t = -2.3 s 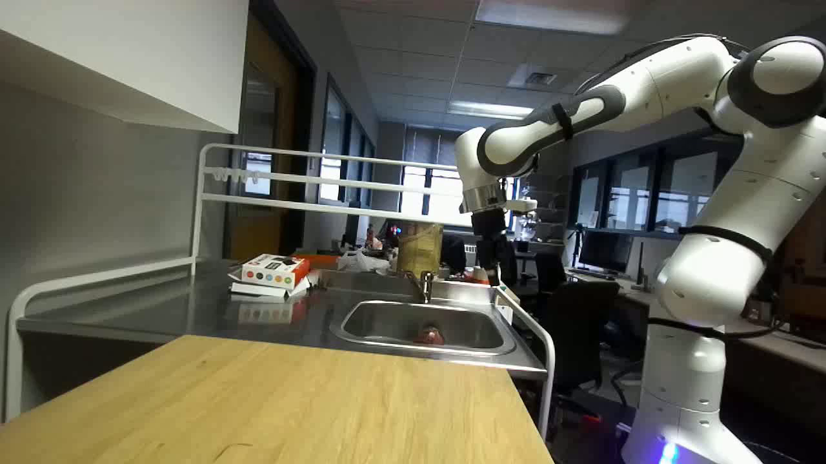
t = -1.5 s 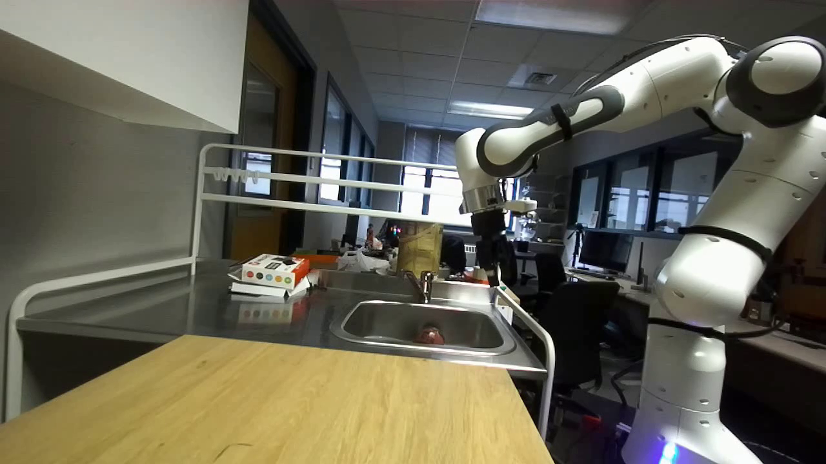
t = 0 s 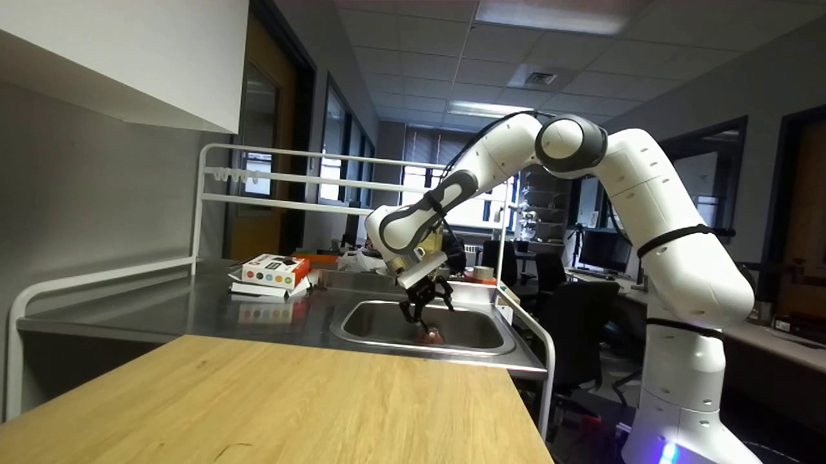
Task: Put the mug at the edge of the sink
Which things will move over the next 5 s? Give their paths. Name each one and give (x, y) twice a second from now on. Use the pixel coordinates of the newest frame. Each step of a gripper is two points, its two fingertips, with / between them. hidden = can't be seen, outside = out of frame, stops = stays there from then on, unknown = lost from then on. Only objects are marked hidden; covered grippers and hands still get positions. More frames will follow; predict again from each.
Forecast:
gripper: (452, 309)/(429, 327) (472, 318)/(454, 341) (452, 323)/(433, 345) (451, 329)/(432, 352) (449, 324)/(433, 348) (453, 323)/(441, 344) (455, 333)/(451, 340) (449, 332)/(449, 333) (443, 324)/(437, 334) (425, 308)/(412, 331) (423, 309)/(413, 327)

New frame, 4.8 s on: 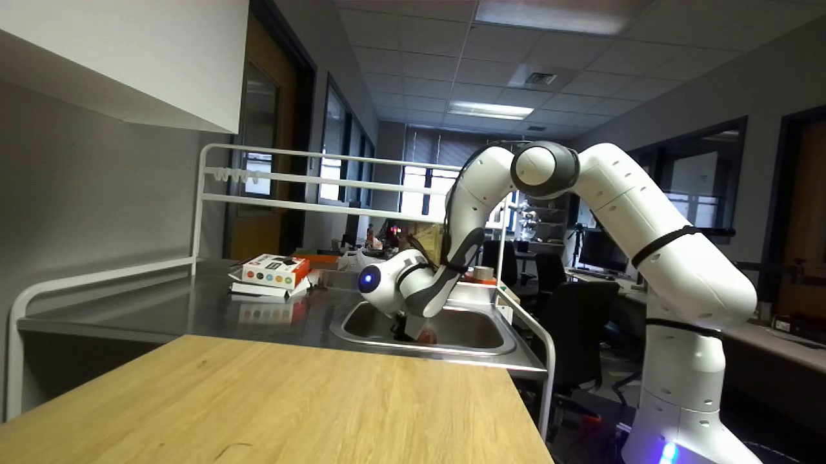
brown mug: (422, 339) (423, 339) (426, 340) (432, 342) (439, 342) (449, 335) (441, 324) (421, 315) (405, 314) (399, 320) (399, 325)
gripper: (423, 306)/(411, 328) (424, 316)/(417, 327) (431, 323)/(427, 327) (439, 331)/(437, 333) (453, 334)/(451, 336) (467, 324)/(465, 326) (457, 307)/(454, 309) (436, 300)/(433, 302) (414, 299)/(413, 300) (402, 308)/(401, 310) (397, 313)/(398, 314)

